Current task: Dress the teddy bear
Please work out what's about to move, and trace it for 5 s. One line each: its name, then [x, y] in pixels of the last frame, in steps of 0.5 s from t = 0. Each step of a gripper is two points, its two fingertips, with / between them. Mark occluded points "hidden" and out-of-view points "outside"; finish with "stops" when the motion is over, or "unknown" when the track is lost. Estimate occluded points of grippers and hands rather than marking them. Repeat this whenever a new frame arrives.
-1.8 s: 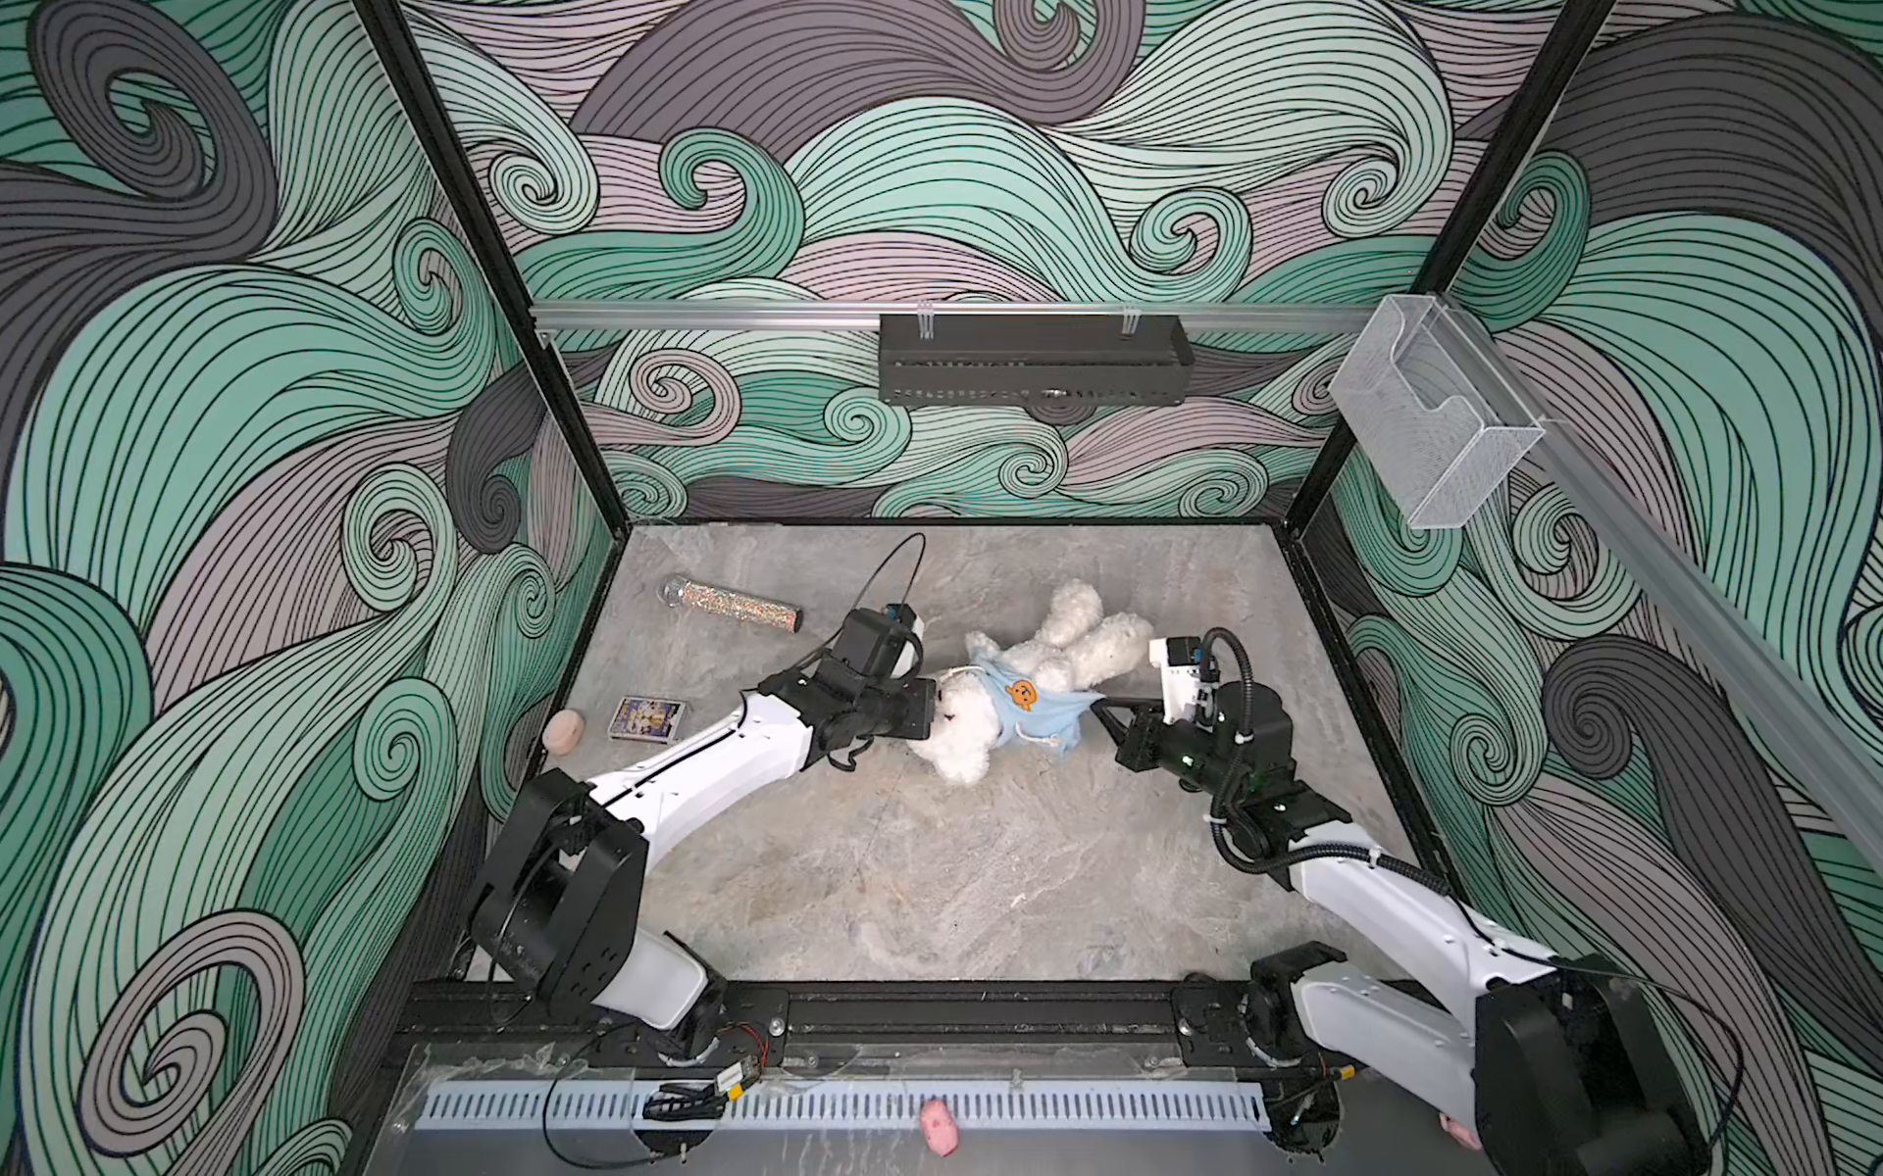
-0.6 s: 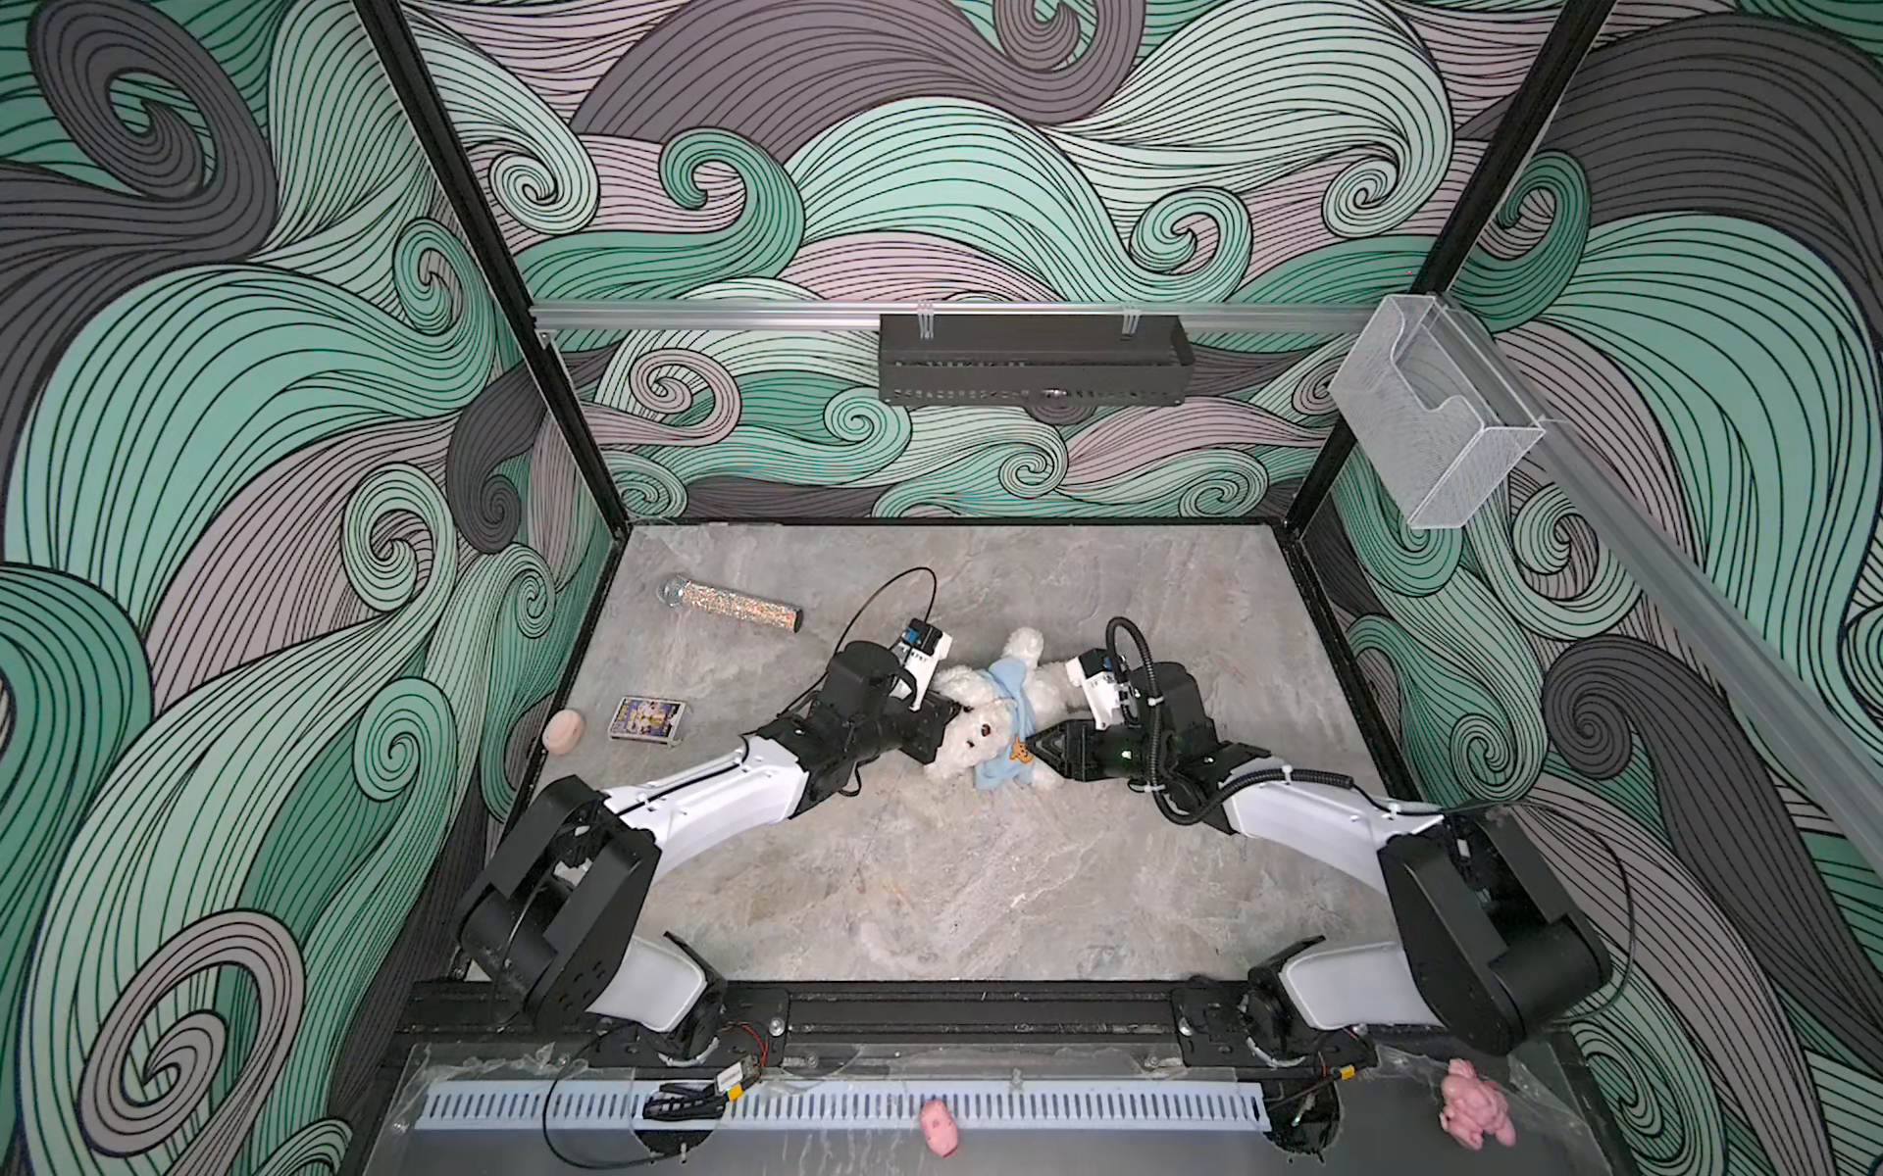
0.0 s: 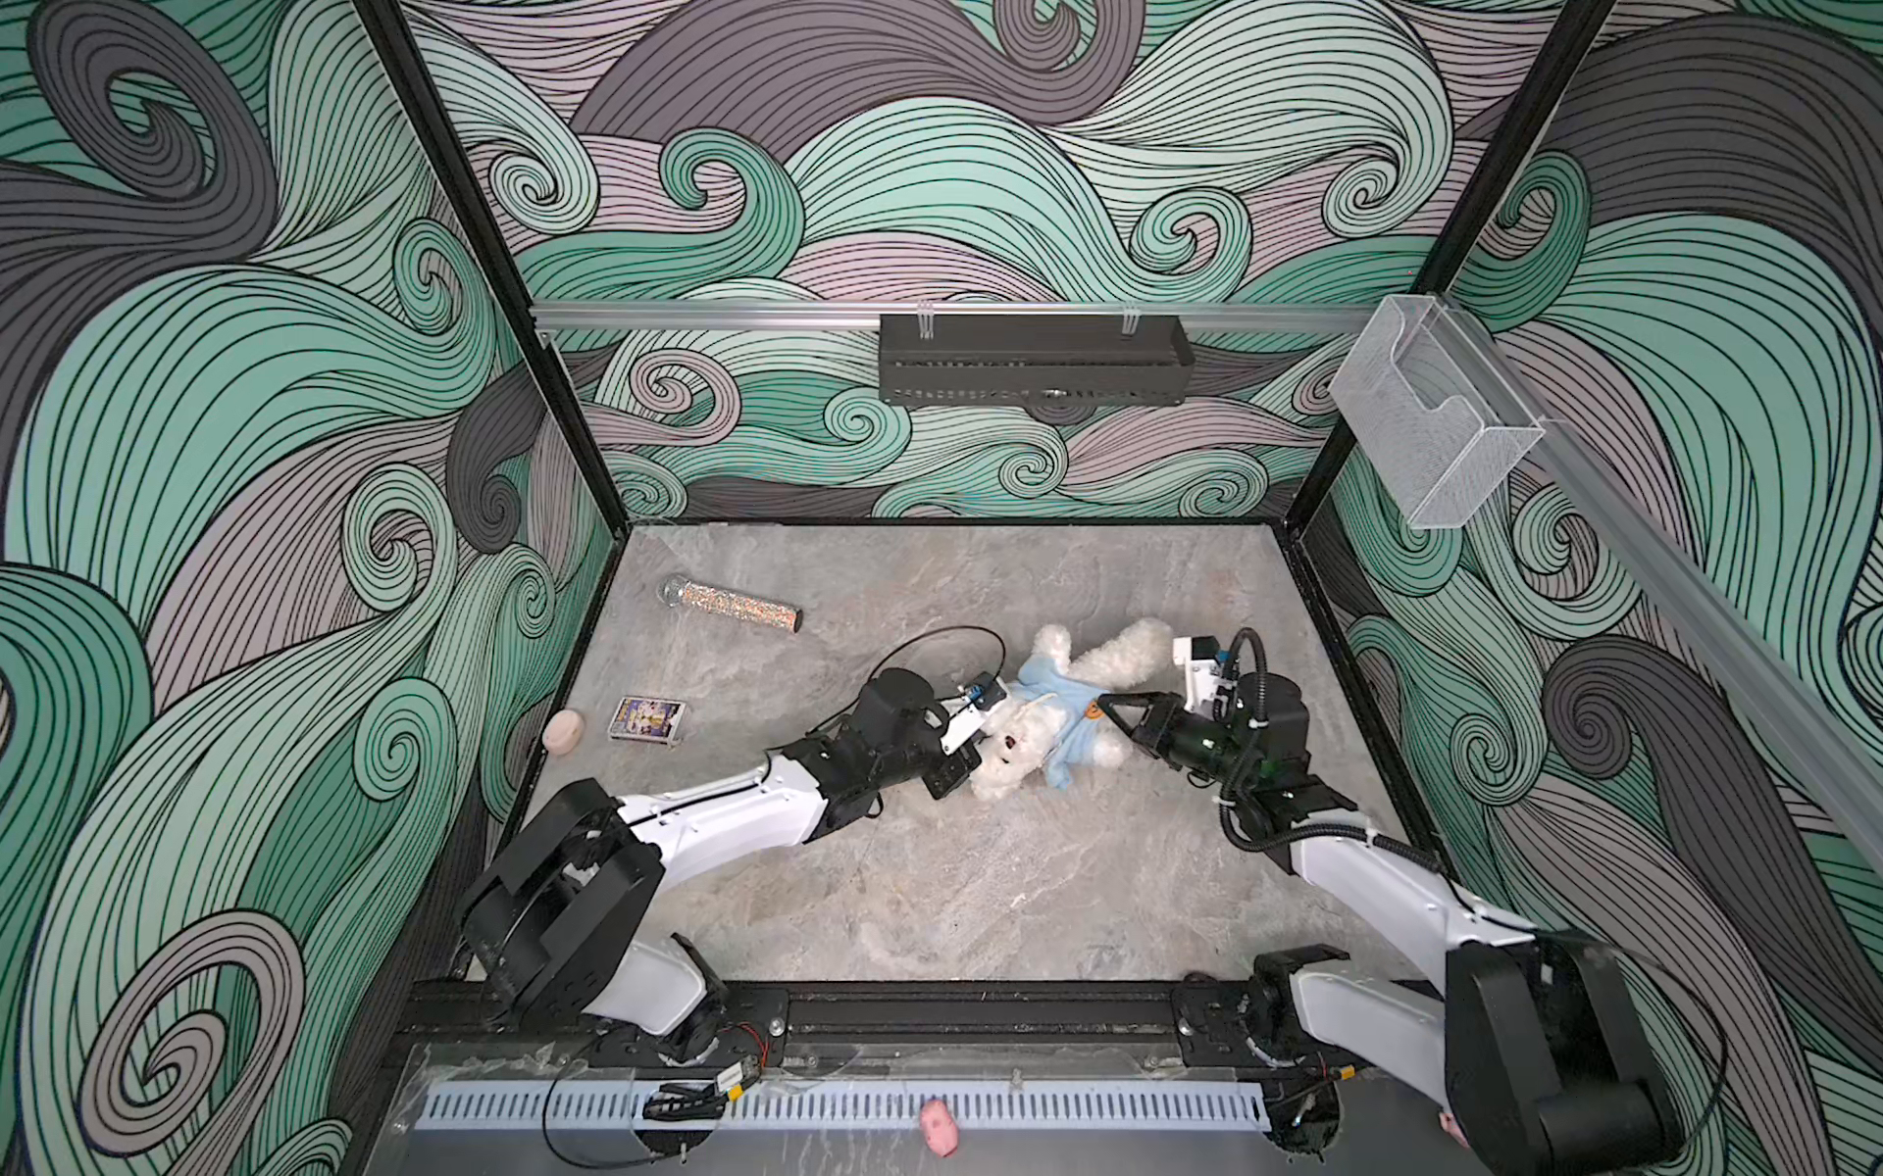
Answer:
white teddy bear: [1065, 709] [1053, 717] [1041, 726] [1048, 736] [1048, 741] [1048, 741] [1055, 742] [1080, 744] [1086, 750] [1073, 746] [1040, 734]
light blue shirt: [1062, 714] [1049, 723] [1036, 732] [1042, 742] [1045, 750] [1045, 750] [1056, 743] [1092, 726] [1106, 732] [1086, 729] [1060, 721]
robot's right gripper: [1103, 698]/[1103, 698] [1150, 727]/[1150, 727] [1071, 737]/[1081, 736] [1072, 718]/[1079, 717] [1059, 725]/[1069, 723] [1061, 735]/[1072, 732] [1064, 735]/[1065, 735] [1140, 693]/[1141, 693] [1169, 712]/[1169, 713] [1146, 703]/[1147, 703] [1121, 685]/[1131, 688]

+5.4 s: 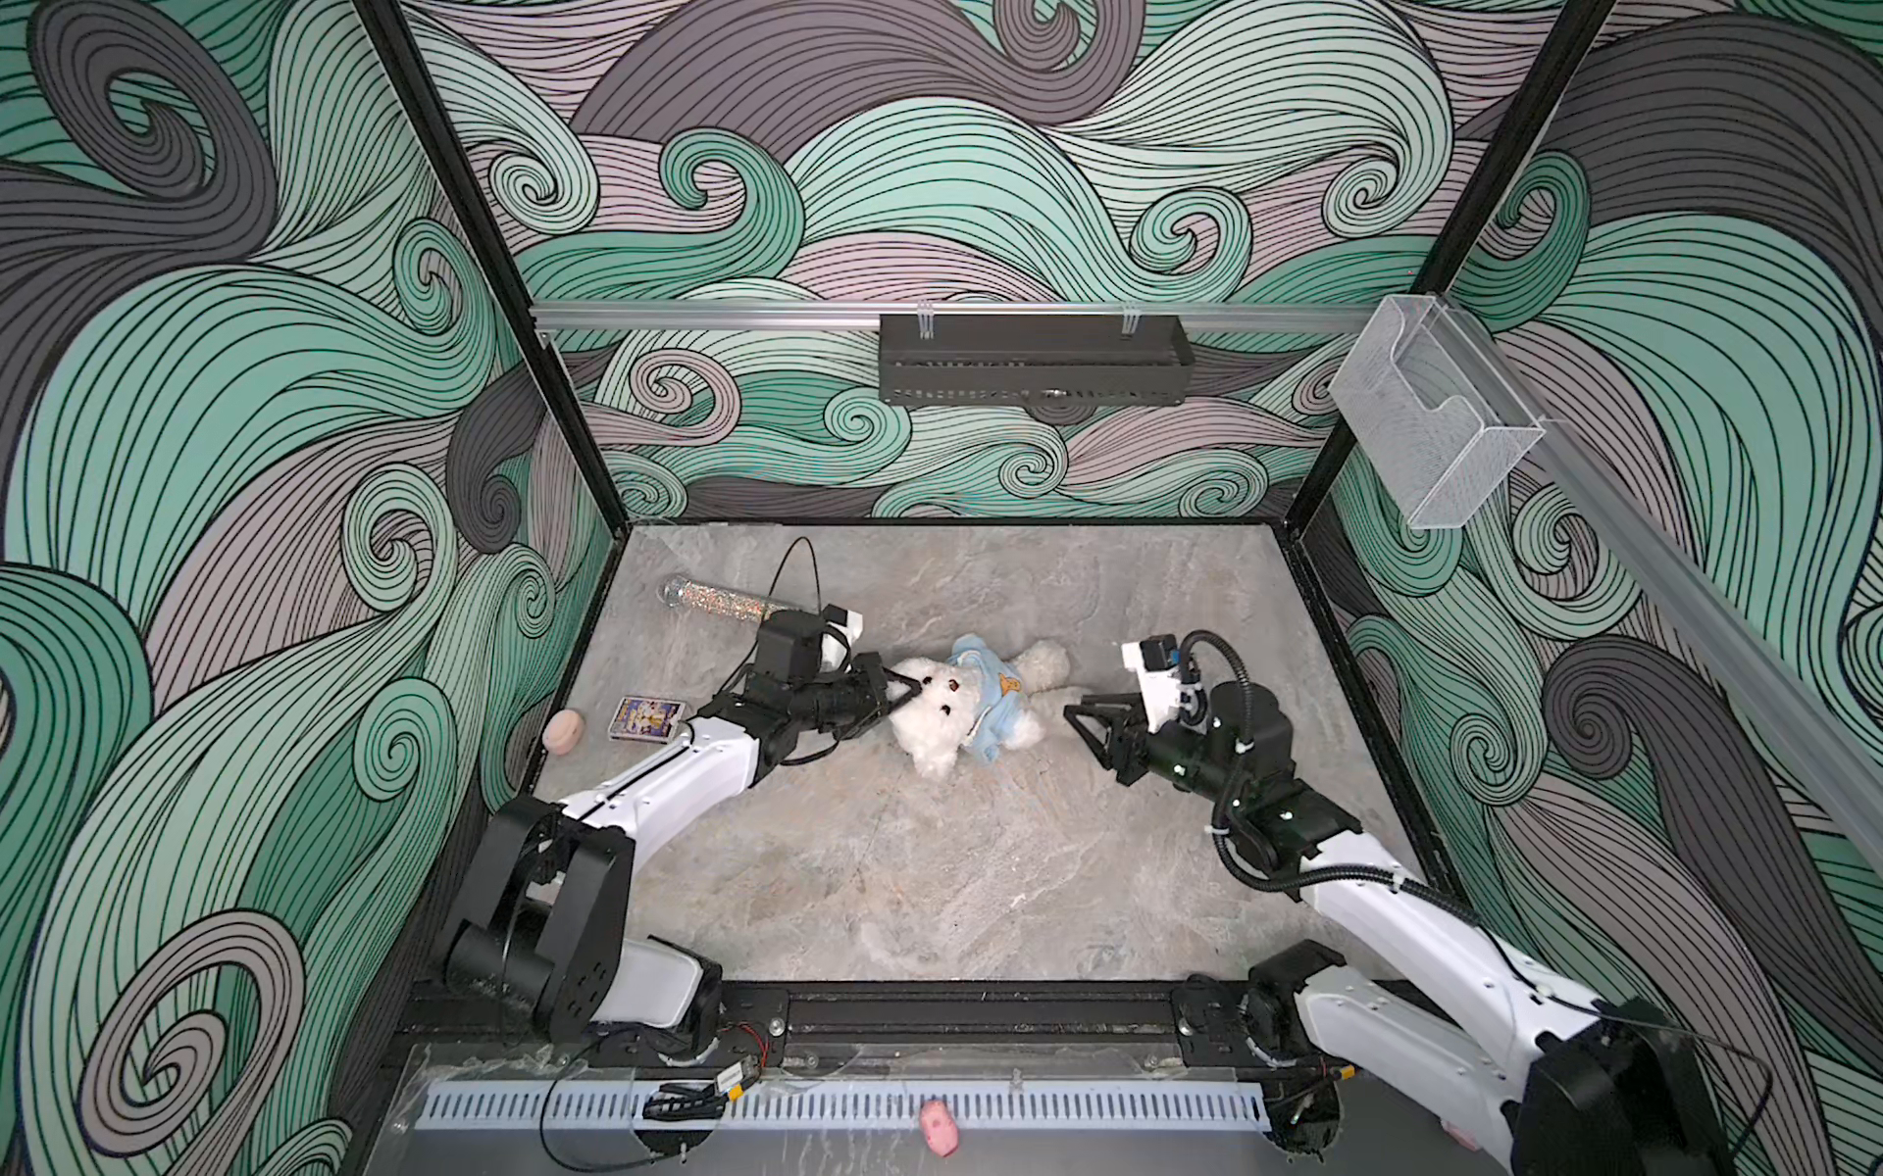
white teddy bear: [974, 706] [982, 714] [980, 707] [1002, 698] [1030, 688] [1053, 714] [1071, 723] [1068, 726] [1039, 741] stops
light blue shirt: [992, 700] [1006, 711] [1006, 707] [1017, 702] [1030, 697] [1053, 726] [1083, 726] [1083, 729] [1059, 744] stops
robot's left gripper: [918, 692]/[920, 691] [926, 693]/[927, 690] [928, 690]/[929, 688] [927, 694]/[928, 692] [929, 718]/[931, 718] [939, 740]/[941, 741] [955, 742]/[957, 743] [956, 735]/[958, 737] stops
robot's right gripper: [1065, 711]/[1082, 702] [1014, 782]/[1020, 776] [1004, 753]/[1011, 747] [1006, 736]/[1009, 734] [1066, 714]/[1067, 714] [1103, 737]/[1104, 737] [1148, 738]/[1149, 738] [1154, 745]/[1154, 746] [1102, 735]/[1119, 735] [1087, 733]/[1105, 735] [1138, 719]/[1139, 720]

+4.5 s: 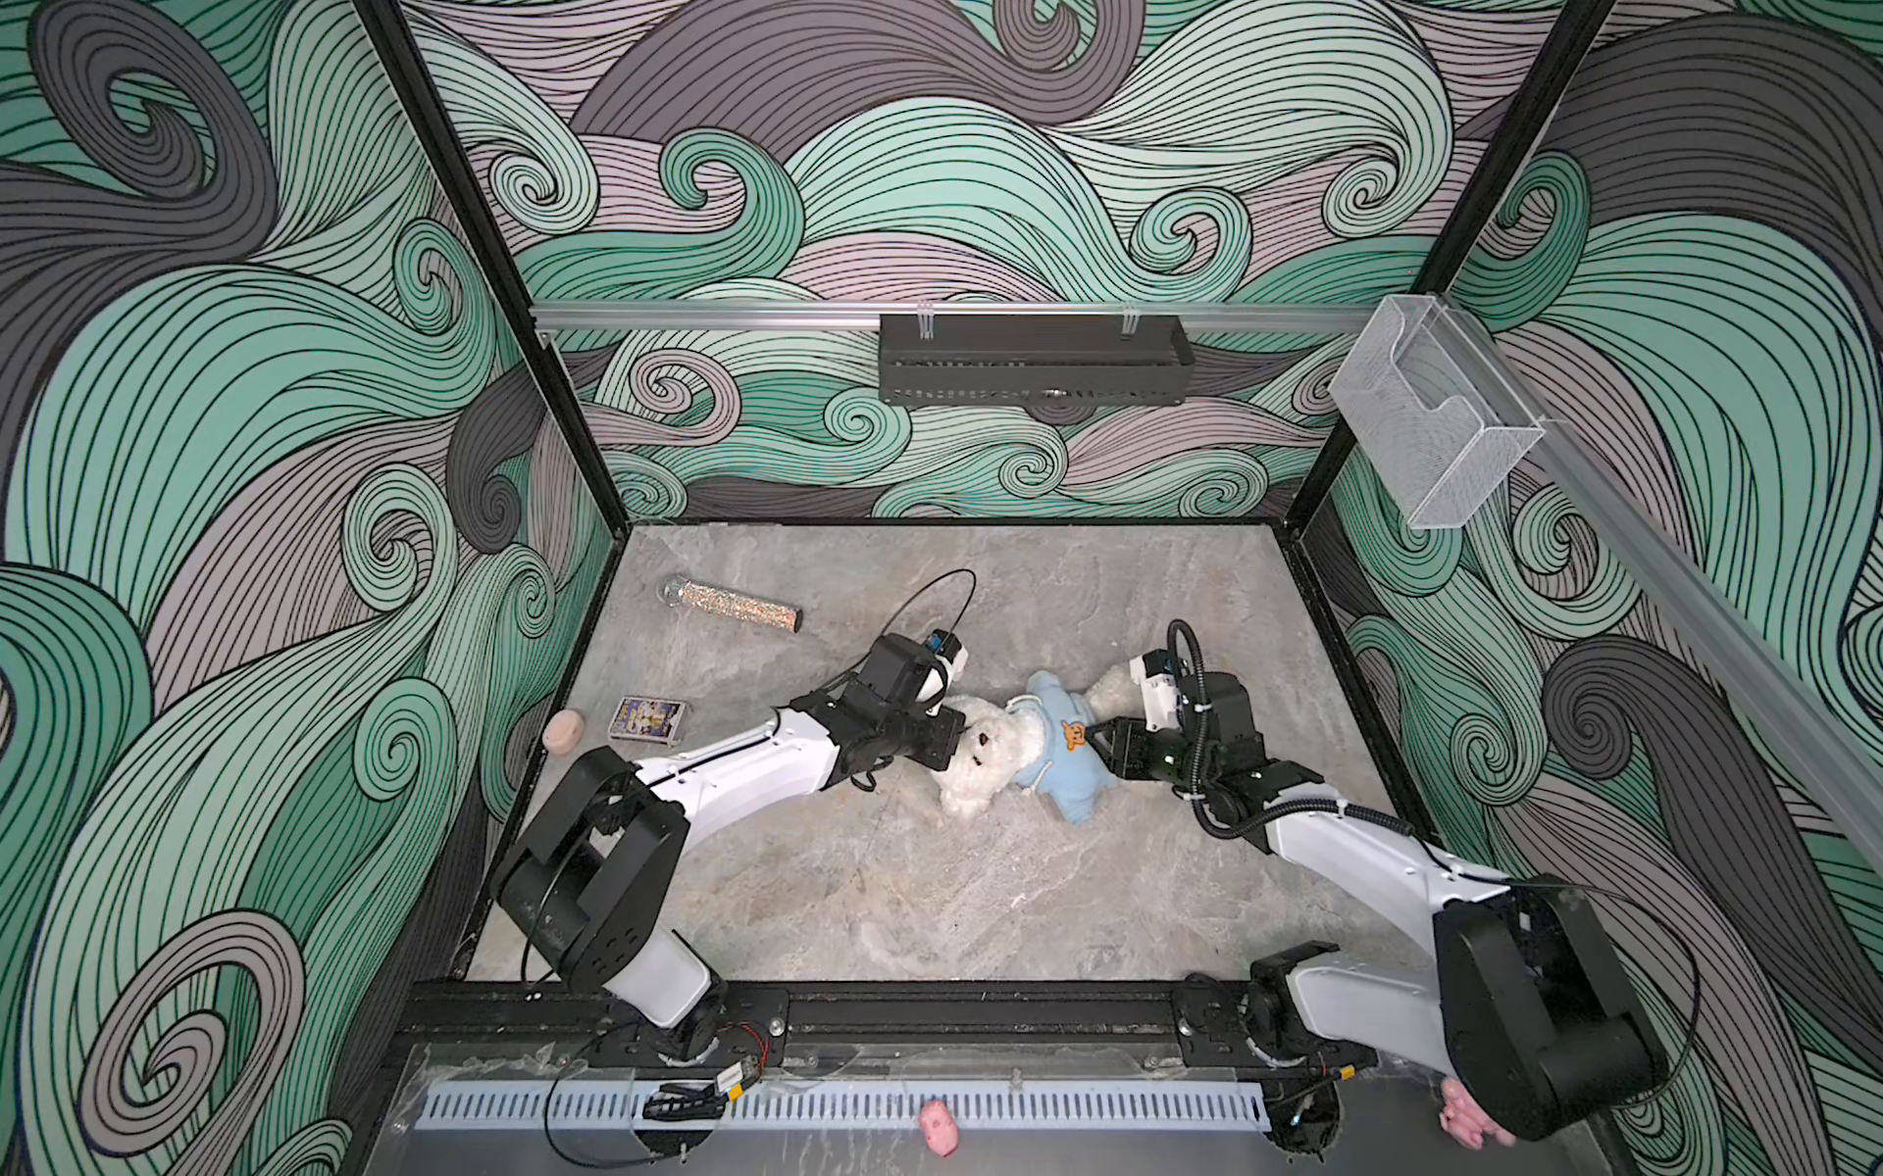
white teddy bear: [1039, 741] [1042, 742] [1045, 743] [1045, 744] [1037, 722] [1029, 701] [1021, 679] [1017, 679] [963, 690] [921, 696] [928, 692]
light blue shirt: [1059, 744] [1064, 744] [1068, 744] [1071, 744] [1060, 721] [1049, 699] [1039, 676] [1032, 676] [979, 690] [929, 700] [944, 703]
robot's left gripper: [958, 731]/[960, 732] [967, 731]/[969, 733] [964, 733]/[966, 734] [960, 729]/[962, 730] [953, 722]/[955, 723] [895, 686]/[930, 688] [892, 652]/[954, 677] [934, 670]/[992, 708] [858, 658]/[927, 675] [857, 726]/[927, 733] [883, 740]/[941, 737]
robot's right gripper: [1087, 733]/[1105, 735] [1138, 719]/[1139, 720] [1134, 725]/[1136, 726] [1107, 701]/[1127, 703] [1102, 717]/[1106, 717] [1110, 703]/[1131, 705] [1129, 706]/[1157, 712] [1110, 671]/[1135, 678] [1027, 753]/[1035, 755] [981, 698]/[1013, 683] [1007, 738]/[1028, 729]

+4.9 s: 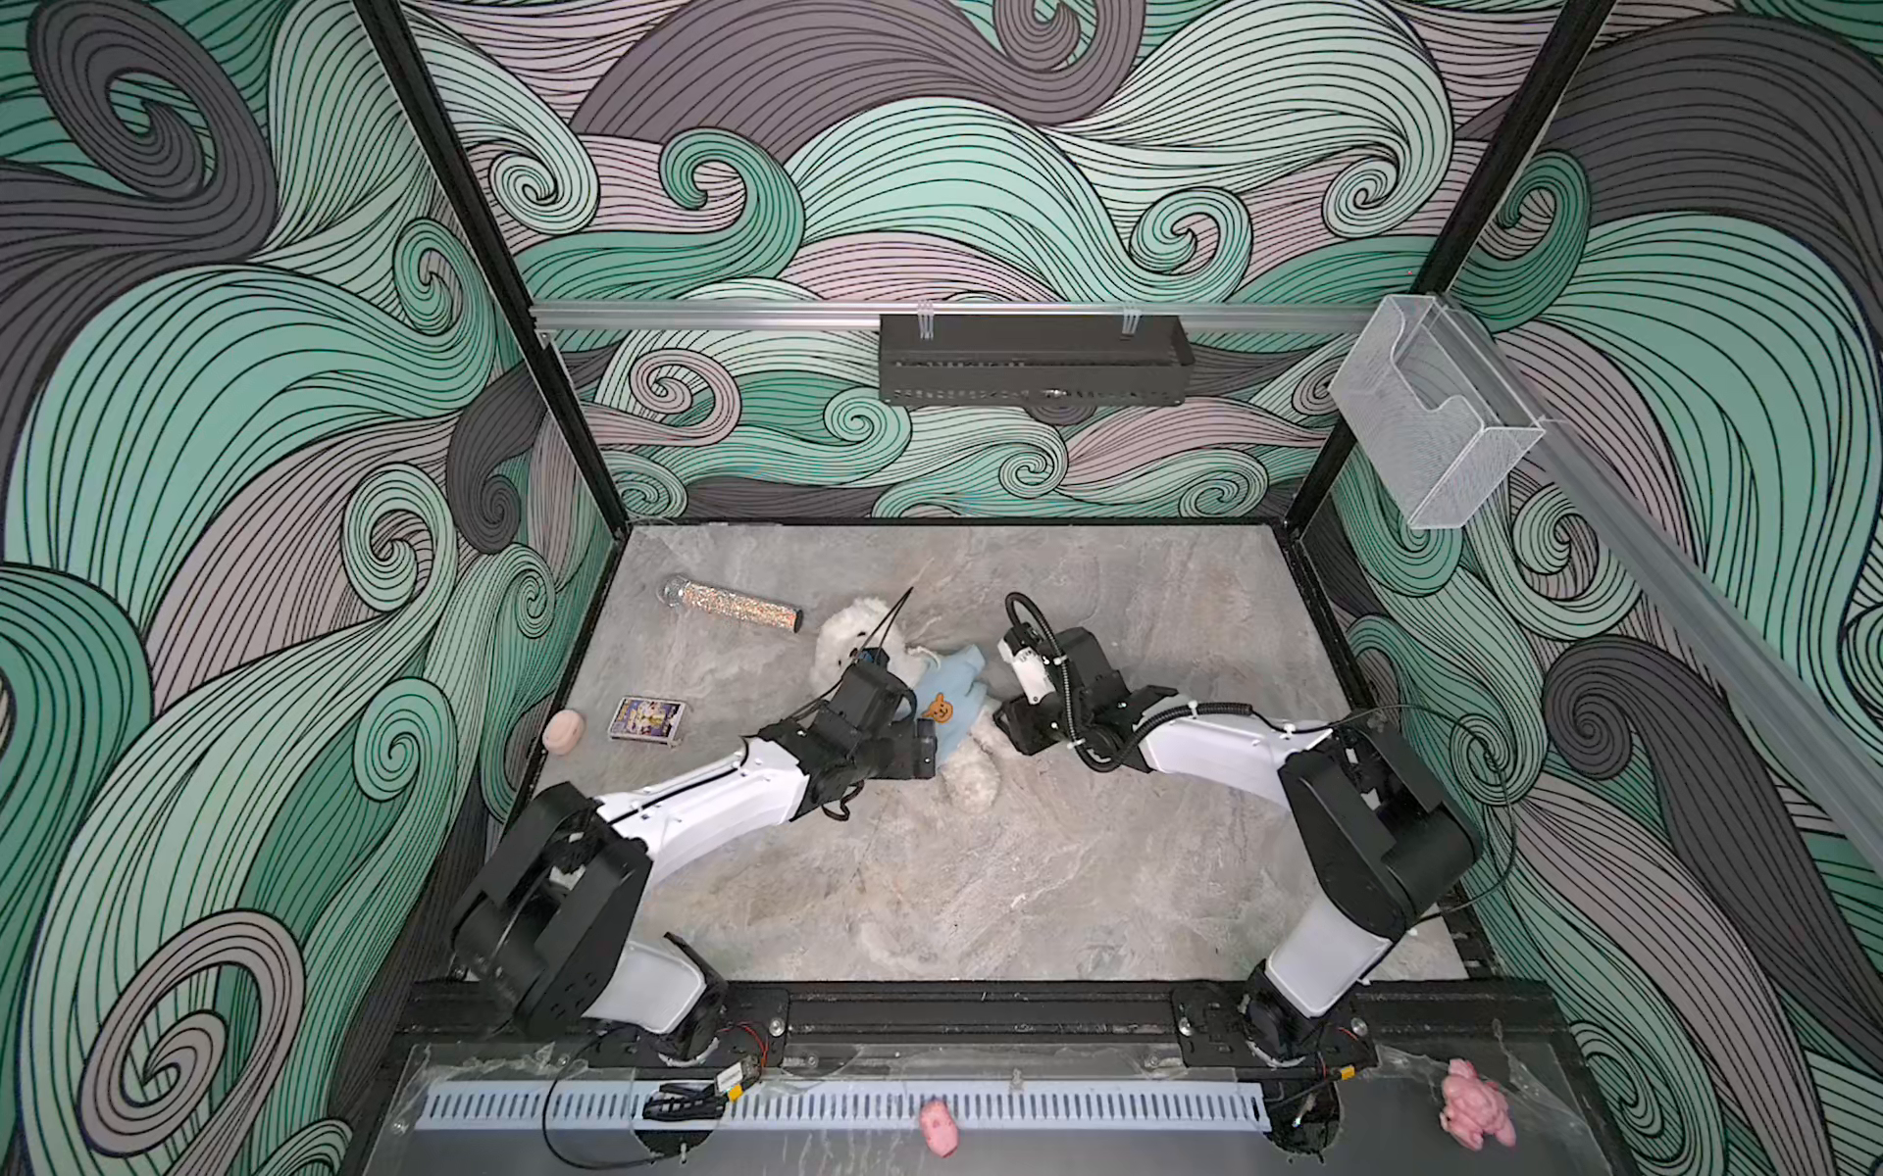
white teddy bear: [921, 691] [958, 695] [980, 698] [982, 700] [987, 702] [991, 707] stops
light blue shirt: [938, 703] [966, 703] [977, 701] [970, 698] [973, 692] [981, 691] [985, 691] [986, 707] stops
robot's left gripper: [870, 742]/[932, 741] [905, 704]/[967, 707] [849, 691]/[914, 690] [842, 700]/[907, 699] [897, 678]/[956, 708] [943, 661]/[990, 710] [946, 662]/[985, 701] [932, 652]/[970, 671] [942, 665]/[971, 671] [956, 688]/[967, 687] [927, 700]/[958, 692]
robot's right gripper: [997, 719]/[1021, 708] [1026, 763]/[1058, 746] [981, 748]/[1007, 705] [981, 714]/[988, 701] [994, 690]/[995, 689] [994, 695]/[995, 694] [992, 695]/[992, 694] [974, 697]/[974, 696] [995, 716]/[996, 716] [1006, 740]/[1007, 740] [1004, 729]/[1005, 728]

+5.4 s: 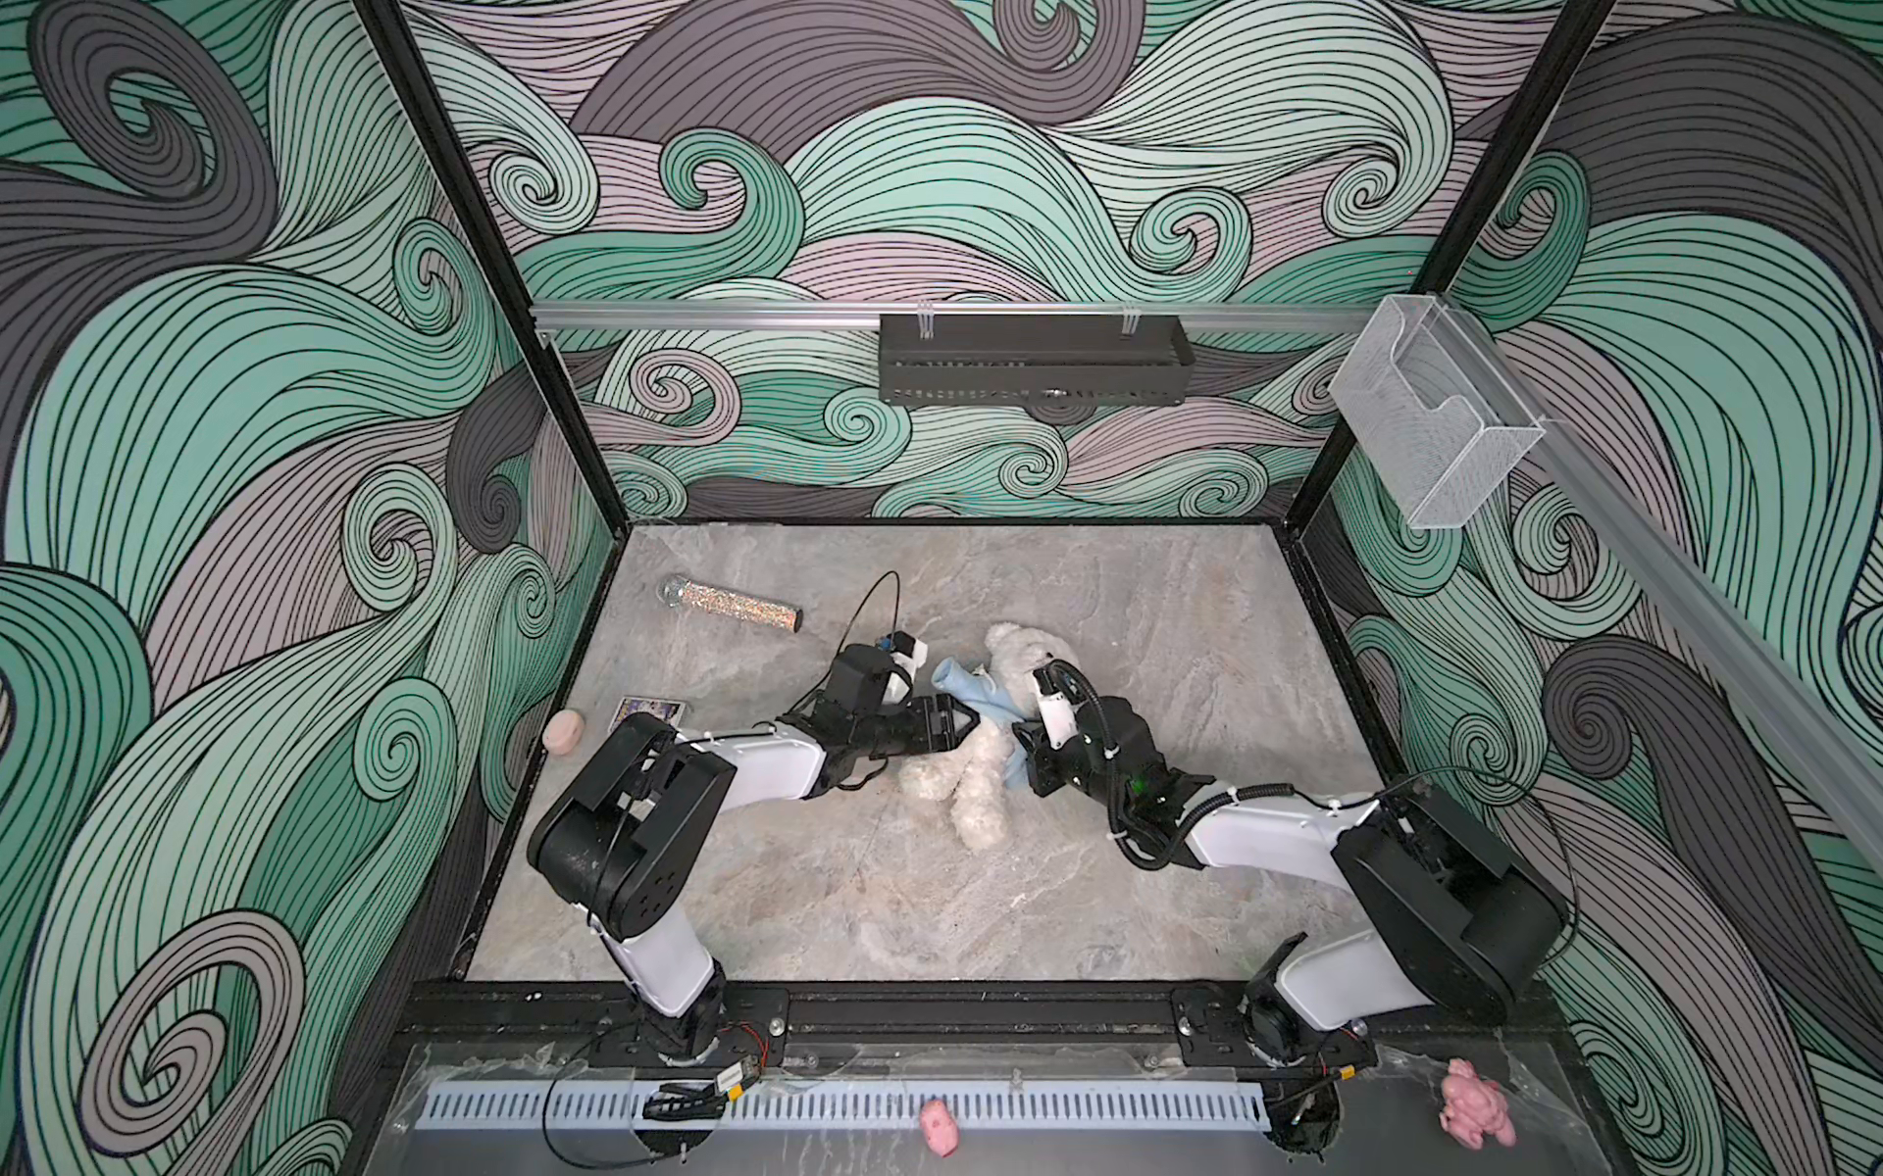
white teddy bear: [989, 726] [1006, 732] [1018, 744] [1016, 736] [1034, 730] [1057, 729] [1048, 715] [986, 711] stops
light blue shirt: [986, 711] [994, 714] [1009, 738] [1016, 753] [1044, 737] [1062, 730] [1060, 720] [996, 717] stops
robot's left gripper: [941, 727]/[980, 722] [968, 749]/[1003, 747] [952, 749]/[991, 750] [878, 703]/[930, 702] [924, 687]/[972, 709] [1024, 719]/[1039, 786] [1066, 714]/[1071, 739] [1004, 706]/[1005, 712] [984, 711]/[985, 717] [993, 697]/[994, 702] [998, 711]/[998, 717]
robot's right gripper: [1015, 727]/[1019, 725] [1005, 746]/[1019, 736] [1012, 760]/[1035, 742] [993, 783]/[1001, 778] [1064, 775]/[1097, 755] [1150, 702]/[1194, 705] [1160, 689]/[1205, 697] [1071, 705]/[1118, 677] [1046, 730]/[1088, 683] [1035, 753]/[1070, 702] [1021, 758]/[1048, 700]

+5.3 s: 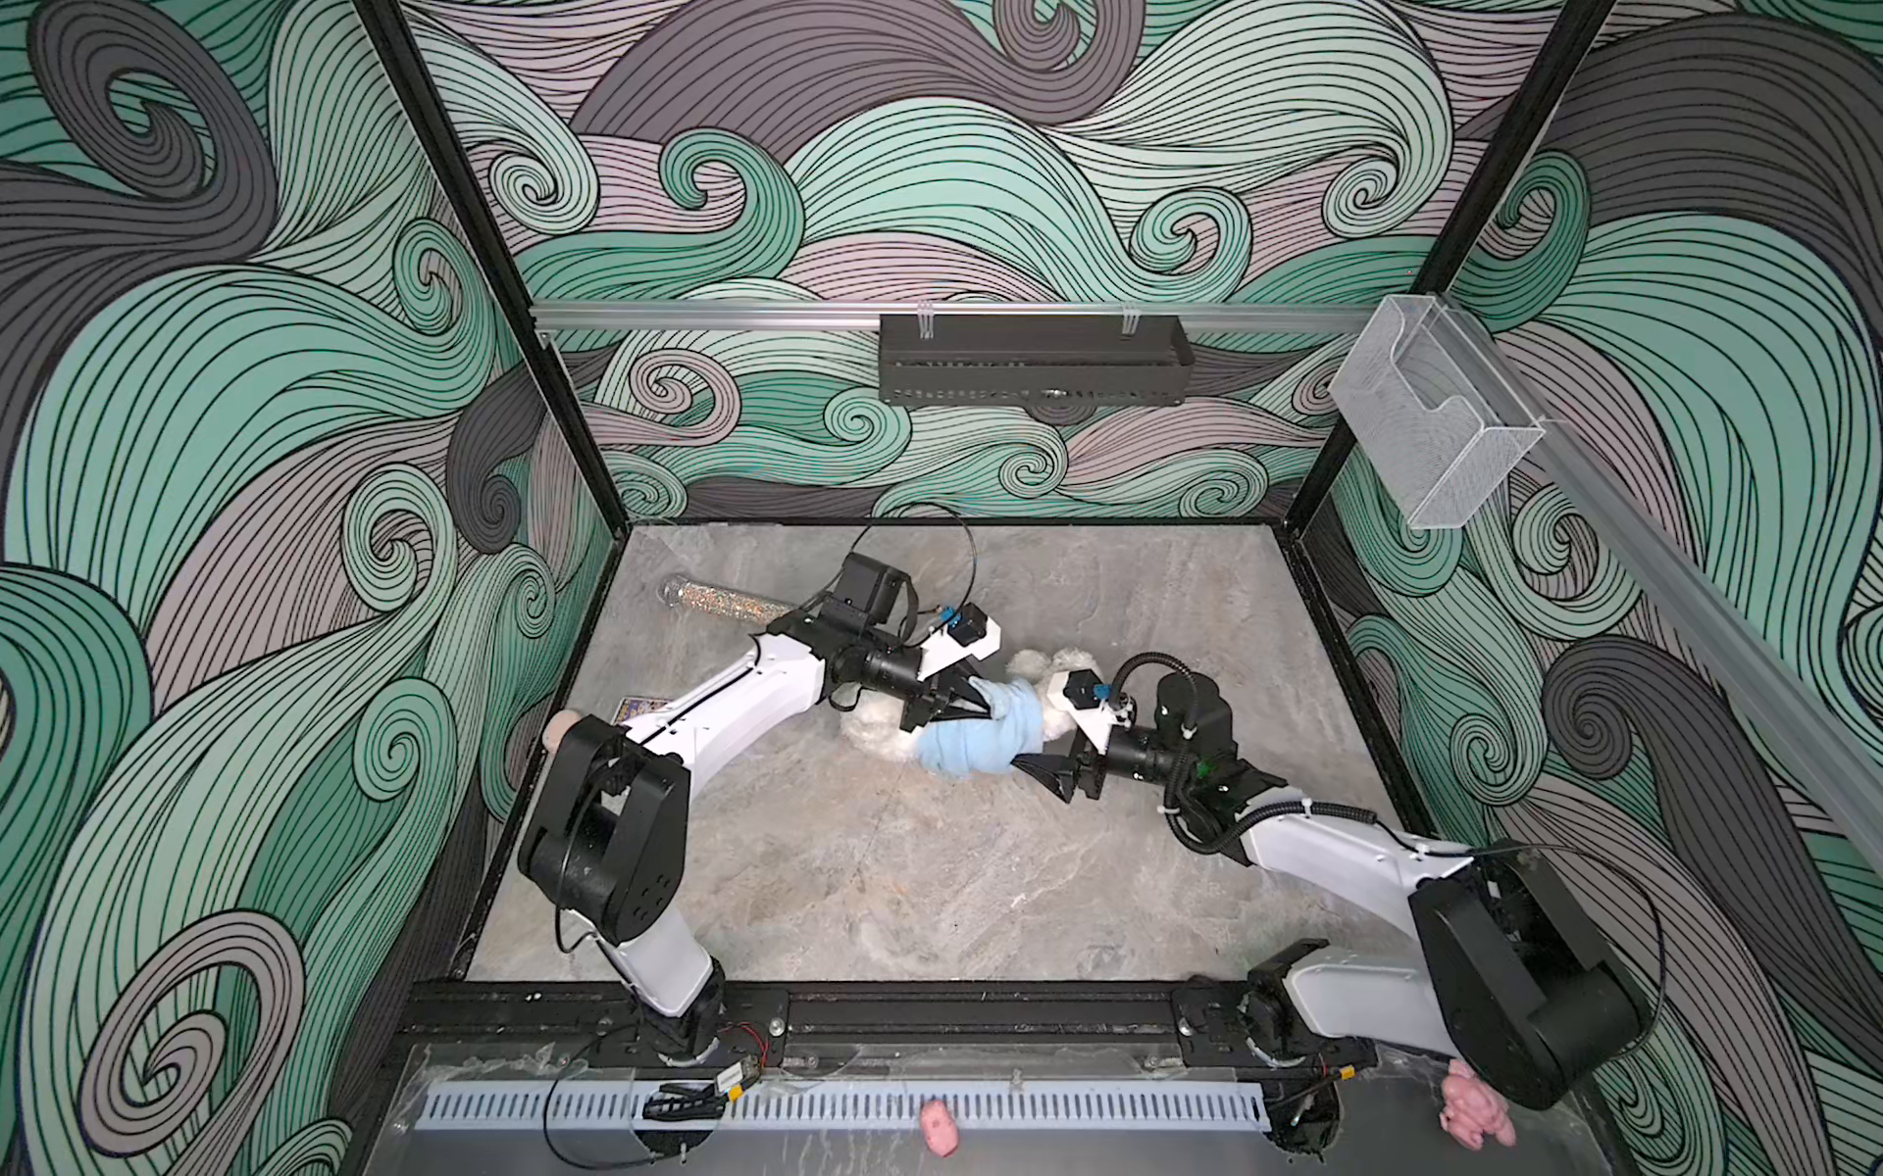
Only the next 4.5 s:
robot's left gripper: [1004, 708]/[1004, 714] [1002, 703]/[1002, 734] [969, 672]/[978, 699] [998, 692]/[999, 695] [994, 699]/[994, 703] [997, 693]/[1000, 704] [999, 693]/[1000, 698] [982, 706]/[985, 717] [986, 691]/[987, 694] [995, 690]/[996, 693]

